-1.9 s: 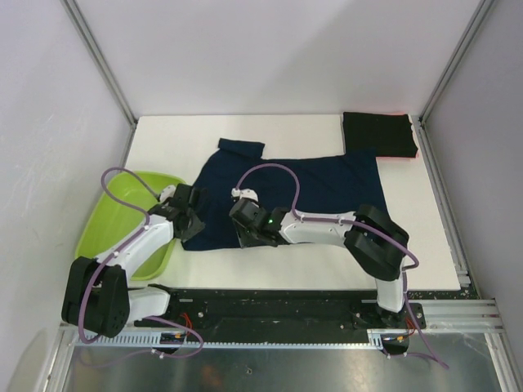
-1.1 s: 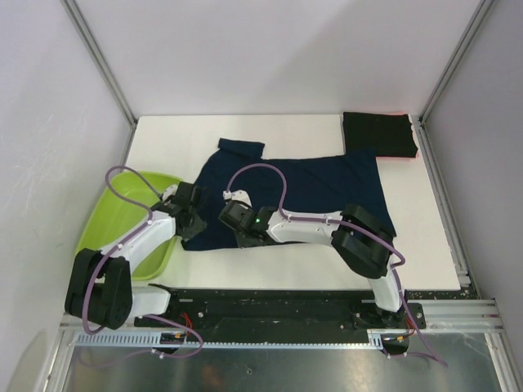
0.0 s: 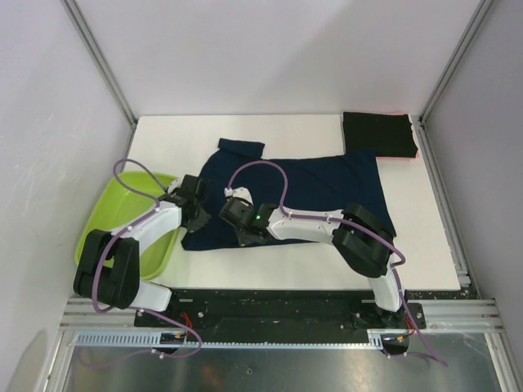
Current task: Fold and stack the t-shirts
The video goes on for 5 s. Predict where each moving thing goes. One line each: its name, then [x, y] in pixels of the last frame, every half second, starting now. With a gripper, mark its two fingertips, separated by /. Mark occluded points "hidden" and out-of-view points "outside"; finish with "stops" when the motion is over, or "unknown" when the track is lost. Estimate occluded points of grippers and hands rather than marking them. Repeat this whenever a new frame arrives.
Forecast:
robot's left gripper: [200, 225]/[201, 225] [204, 205]/[204, 205] [198, 228]/[202, 224] [195, 231]/[201, 227] [199, 229]/[200, 229] [200, 224]/[200, 224] [201, 221]/[201, 221] [201, 221]/[201, 221] [201, 220]/[201, 220] [205, 206]/[205, 206] [217, 186]/[217, 186]
robot's right gripper: [246, 237]/[246, 237] [253, 227]/[253, 227] [254, 223]/[254, 223] [248, 230]/[248, 230] [247, 231]/[248, 231] [243, 236]/[247, 234] [241, 242]/[247, 240] [243, 245]/[248, 242] [246, 242]/[246, 242] [251, 227]/[251, 227] [261, 208]/[261, 208]

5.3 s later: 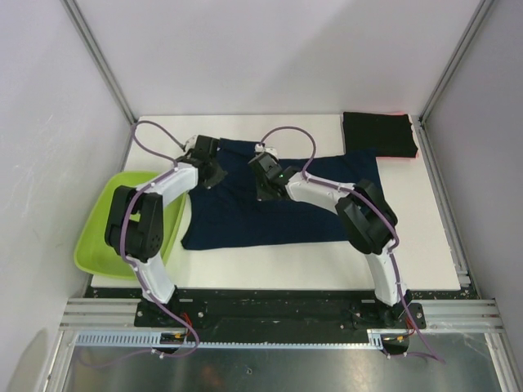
navy blue t-shirt: [288, 200] [288, 200] [288, 200] [288, 200] [288, 200] [285, 203] [282, 207] [280, 209] [281, 211] [287, 216] [287, 216]
robot's left gripper: [219, 180]/[219, 180] [211, 177]/[229, 166] [214, 199]/[221, 194] [216, 229]/[224, 223] [213, 231]/[223, 222] [210, 238]/[219, 228] [206, 244]/[216, 233] [204, 246]/[214, 236] [202, 248]/[213, 238] [203, 248]/[215, 238] [215, 179]/[230, 171]
robot's right gripper: [262, 196]/[262, 196] [268, 187]/[278, 186] [282, 193]/[291, 193] [350, 205]/[359, 210] [365, 224]/[372, 231] [380, 235]/[385, 246] [381, 244]/[386, 256] [379, 239]/[385, 251] [387, 246]/[387, 246] [395, 261]/[398, 269] [381, 207]/[391, 218]

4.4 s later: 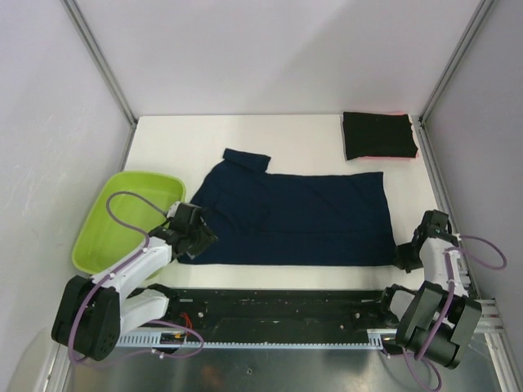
robot's left gripper: [203, 248]/[215, 239] [210, 195]/[226, 186] [223, 145]/[234, 141] [223, 151]/[233, 148] [224, 150]/[232, 148] [228, 149]/[228, 149] [232, 147]/[232, 147] [236, 141]/[236, 141] [236, 139]/[236, 139] [235, 135]/[235, 135] [229, 131]/[229, 131]
robot's right gripper: [396, 262]/[397, 264] [387, 216]/[397, 229] [368, 182]/[378, 190] [365, 178]/[375, 185] [363, 178]/[373, 185] [366, 174]/[375, 181] [378, 166]/[384, 171] [380, 170]/[385, 174] [378, 173]/[384, 177] [382, 174]/[382, 174] [388, 178]/[388, 178]

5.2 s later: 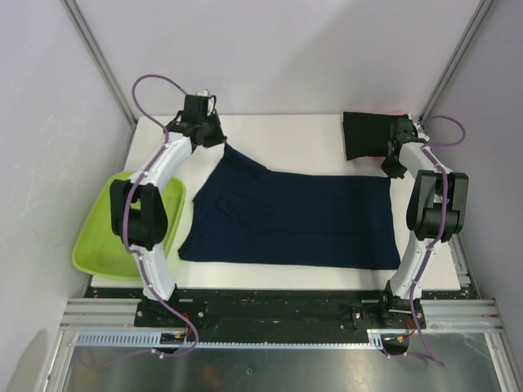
navy blue t-shirt: [290, 217] [291, 222] [292, 226] [292, 228] [292, 230] stops
robot's left gripper: [225, 140]/[225, 140] [214, 153]/[214, 153] [209, 187]/[209, 187] [209, 200]/[209, 200] [206, 204]/[206, 204] [204, 213]/[204, 213] [205, 215]/[205, 215] [206, 216]/[206, 216] [206, 216]/[206, 216] [206, 215]/[206, 215] [204, 212]/[204, 212]
robot's right gripper: [392, 177]/[392, 177] [394, 181]/[394, 181] [394, 195]/[394, 195] [394, 207]/[394, 207] [397, 212]/[397, 212] [396, 219]/[399, 221] [389, 219]/[395, 225] [393, 223]/[398, 230] [391, 226]/[396, 232] [394, 229]/[394, 229] [401, 226]/[401, 226]

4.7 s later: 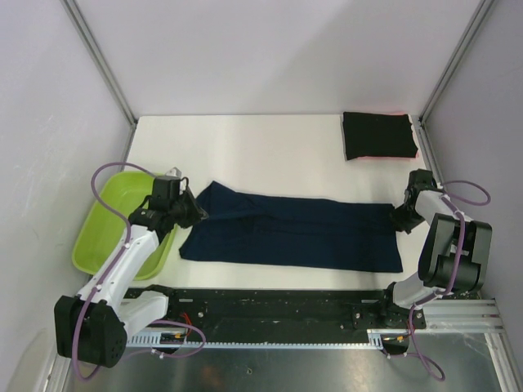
robot's left gripper: [206, 215]/[206, 215] [201, 211]/[201, 211] [203, 220]/[203, 220] [204, 221]/[204, 221] [204, 222]/[204, 222] [204, 222]/[204, 222] [208, 232]/[208, 232] [211, 236]/[211, 236] [224, 242]/[224, 242] [228, 248]/[228, 248] [230, 250]/[230, 250]
robot's right gripper: [396, 229]/[396, 229] [403, 224]/[403, 224] [395, 225]/[401, 231] [393, 203]/[401, 210] [390, 208]/[394, 211] [401, 210]/[401, 210] [403, 212]/[404, 213] [394, 192]/[404, 199] [325, 183]/[336, 186] [267, 193]/[277, 193] [251, 208]/[260, 205]

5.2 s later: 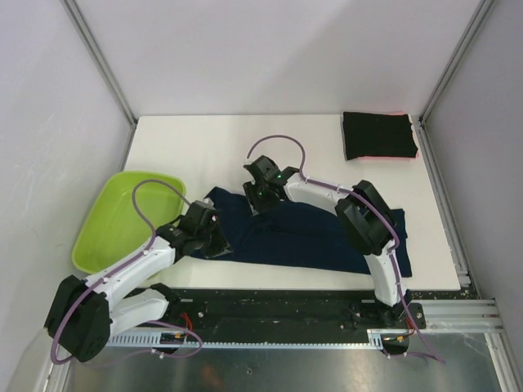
robot's left gripper: [231, 249]/[231, 249] [231, 249]/[231, 249] [230, 251]/[230, 251] [228, 254]/[228, 254] [224, 230]/[224, 230] [210, 222]/[223, 217] [225, 238]/[234, 236] [227, 238]/[231, 237] [225, 234]/[225, 234] [218, 242]/[218, 242] [215, 239]/[219, 236]
robot's right gripper: [252, 215]/[261, 212] [250, 219]/[257, 216] [254, 217]/[255, 217] [260, 217]/[260, 217] [266, 207]/[266, 207] [263, 203]/[272, 202] [272, 213]/[282, 213] [273, 216]/[282, 216] [278, 217]/[287, 217] [283, 222]/[291, 221] [276, 210]/[281, 209]

